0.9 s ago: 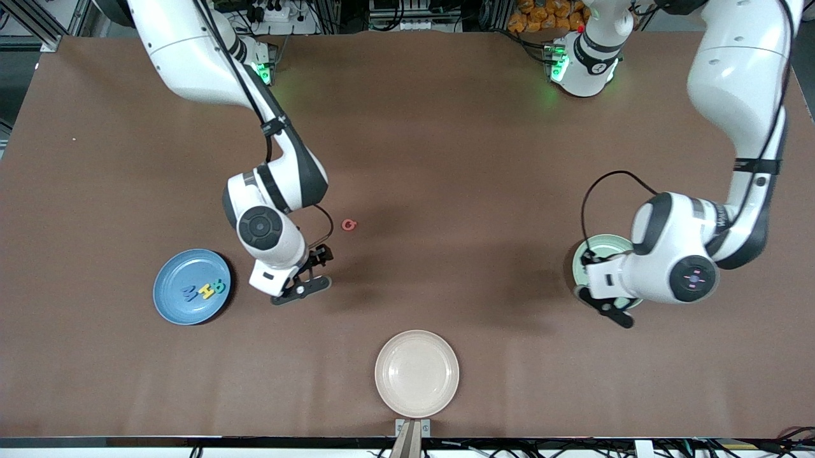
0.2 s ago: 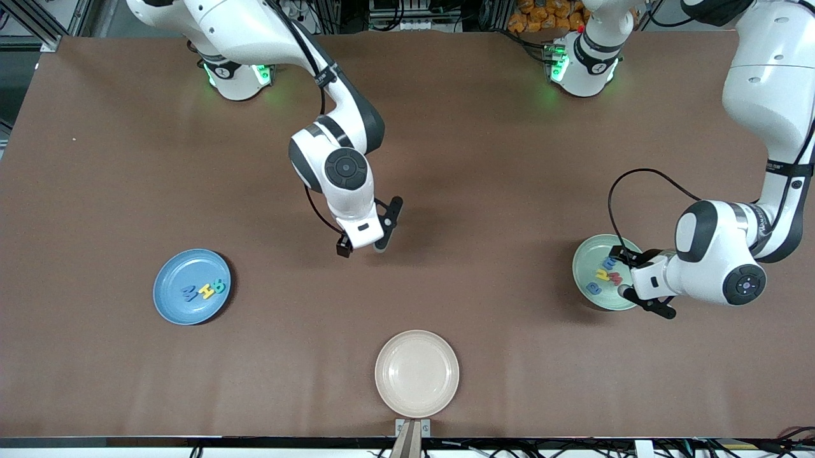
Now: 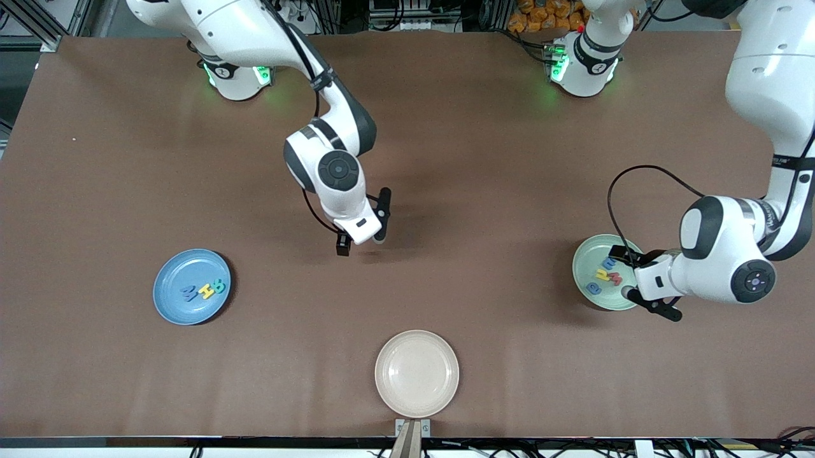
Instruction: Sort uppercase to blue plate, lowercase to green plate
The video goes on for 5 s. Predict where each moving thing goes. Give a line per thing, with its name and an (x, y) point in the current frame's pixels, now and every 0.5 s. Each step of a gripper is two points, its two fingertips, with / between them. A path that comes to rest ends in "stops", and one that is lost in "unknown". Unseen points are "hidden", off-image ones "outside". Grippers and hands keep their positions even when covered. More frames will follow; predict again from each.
robot's left gripper: (613, 256)/(641, 270) (644, 240)/(684, 258) (675, 212)/(725, 229) (658, 203)/(711, 205) (685, 187)/(742, 182) (704, 182)/(762, 175) (716, 186)/(773, 179) (722, 192)/(778, 184) (712, 193)/(766, 188) (700, 186)/(754, 184) (689, 185)/(744, 185)
robot's right gripper: (346, 247)/(351, 215) (335, 253)/(333, 222) (351, 238)/(350, 208) (350, 239)/(350, 209) (351, 241)/(350, 212) (351, 243)/(351, 214) (352, 237)/(352, 225) (335, 247)/(336, 235) (243, 276)/(249, 264) (167, 286)/(177, 274) (162, 287)/(180, 266)

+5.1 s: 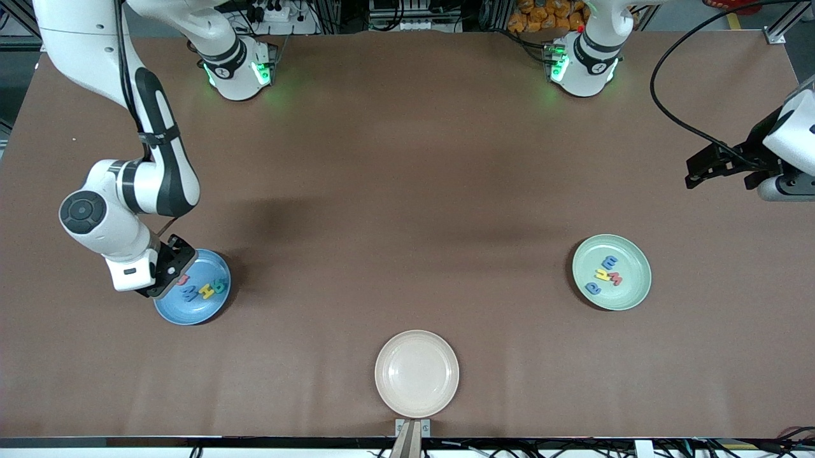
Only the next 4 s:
robot's left gripper: (689, 185)/(743, 185) (687, 185)/(741, 185) (691, 185)/(745, 184) (692, 185)/(746, 184) (696, 184)/(750, 183) (696, 184)/(750, 183) (701, 183)/(757, 182) (704, 179)/(760, 177) (705, 177)/(761, 176)
robot's right gripper: (163, 288)/(185, 263) (157, 280)/(189, 257) (151, 261)/(188, 246) (101, 226)/(145, 216) (56, 191)/(107, 185) (22, 174)/(80, 170) (12, 166)/(71, 162) stops

